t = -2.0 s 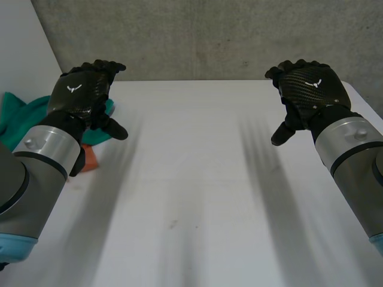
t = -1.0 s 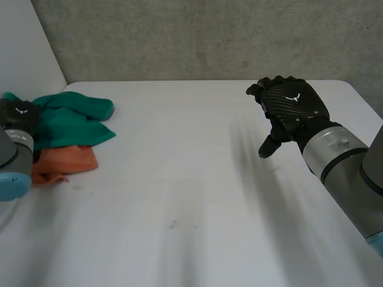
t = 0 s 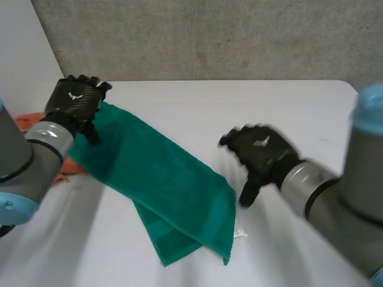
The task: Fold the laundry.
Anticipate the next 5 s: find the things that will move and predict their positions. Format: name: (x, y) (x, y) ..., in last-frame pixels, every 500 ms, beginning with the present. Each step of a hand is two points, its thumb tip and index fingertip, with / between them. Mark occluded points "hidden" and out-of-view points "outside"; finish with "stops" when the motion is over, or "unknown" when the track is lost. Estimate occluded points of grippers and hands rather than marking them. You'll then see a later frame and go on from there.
green towel: (158, 178) (158, 178) (159, 178) (159, 179) (159, 180) (188, 176) (207, 173) (207, 173) (207, 173) (210, 166) (214, 156)
left robot hand: (97, 142)/(110, 87) (90, 154)/(103, 103) (92, 156)/(105, 105) (94, 157)/(107, 106) (94, 158)/(108, 106) (97, 163)/(112, 113) (101, 171)/(117, 124) (106, 179)/(123, 136) (110, 186)/(128, 148) (101, 165)/(115, 134) (88, 138)/(98, 114)
right robot hand: (244, 204)/(221, 142) (220, 249)/(202, 193) (224, 252)/(207, 196) (229, 255)/(211, 199) (234, 242)/(219, 206) (276, 201)/(264, 178) (303, 178)/(291, 156) (302, 179)/(289, 154) (301, 179)/(288, 153) (314, 165)/(300, 140) (330, 147)/(316, 123)

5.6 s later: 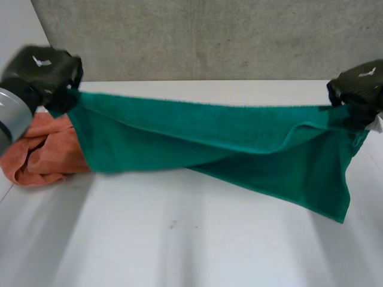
green towel: (218, 144) (218, 151) (217, 157) (218, 161) (218, 162) (219, 170) (220, 179) (217, 168) (218, 166) (218, 166) (217, 129)
left robot hand: (72, 104)/(77, 90) (86, 128)/(90, 114) (98, 148)/(102, 135) (98, 154)/(103, 141) (95, 143)/(99, 130) (91, 165)/(97, 152) (91, 194)/(98, 181) (105, 155)/(109, 136) (112, 154)/(119, 113) (114, 159)/(125, 122) (95, 103)/(104, 79)
right robot hand: (349, 126)/(335, 104) (331, 153)/(316, 129) (313, 178)/(297, 153) (301, 202)/(286, 174) (300, 214)/(287, 186) (329, 201)/(316, 179) (358, 178)/(342, 161) (321, 157)/(309, 138) (313, 140)/(302, 103) (312, 151)/(297, 121) (336, 88)/(326, 68)

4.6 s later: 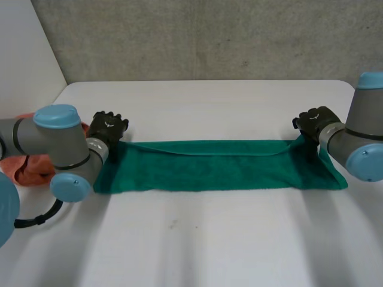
green towel: (218, 166) (217, 120) (216, 109) (216, 147) (217, 161) (220, 157) (218, 163) (217, 162) (273, 171) (260, 174) (234, 174)
left robot hand: (114, 160)/(126, 124) (91, 89)/(99, 68) (76, 83)/(84, 68) (75, 173)/(87, 153) (88, 182)/(99, 161) (111, 138)/(117, 120) (113, 154)/(119, 111) (110, 164)/(117, 114) (108, 164)/(115, 113) (119, 158)/(127, 105) (135, 153)/(145, 97)
right robot hand: (311, 153)/(296, 125) (342, 72)/(333, 54) (362, 63)/(355, 50) (368, 160)/(351, 144) (352, 174)/(336, 157) (322, 133)/(313, 115) (321, 162)/(306, 122) (332, 178)/(321, 152) outside outside (254, 181)/(232, 134)

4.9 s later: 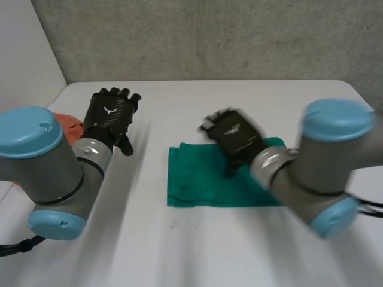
green towel: (234, 174) (236, 174) (231, 176) (217, 178) (205, 180) (205, 180) (205, 179) (205, 179) (208, 171) (263, 145) (352, 121)
left robot hand: (129, 153)/(138, 97) (145, 159)/(157, 103) (157, 174)/(168, 119) (171, 193)/(180, 140) (184, 205)/(192, 153) (188, 183)/(202, 125) (192, 161)/(212, 96) (194, 148)/(218, 78) (192, 148)/(215, 79) (188, 145)/(210, 78) (188, 145)/(210, 77)
right robot hand: (229, 174)/(202, 127) (295, 186)/(279, 151) (292, 189)/(278, 160) (258, 196)/(244, 159) (230, 202)/(216, 159) (233, 206)/(222, 162) (236, 209)/(229, 165) (237, 208)/(232, 167) (240, 181)/(235, 155) (294, 146)/(289, 124) (378, 138)/(381, 115)

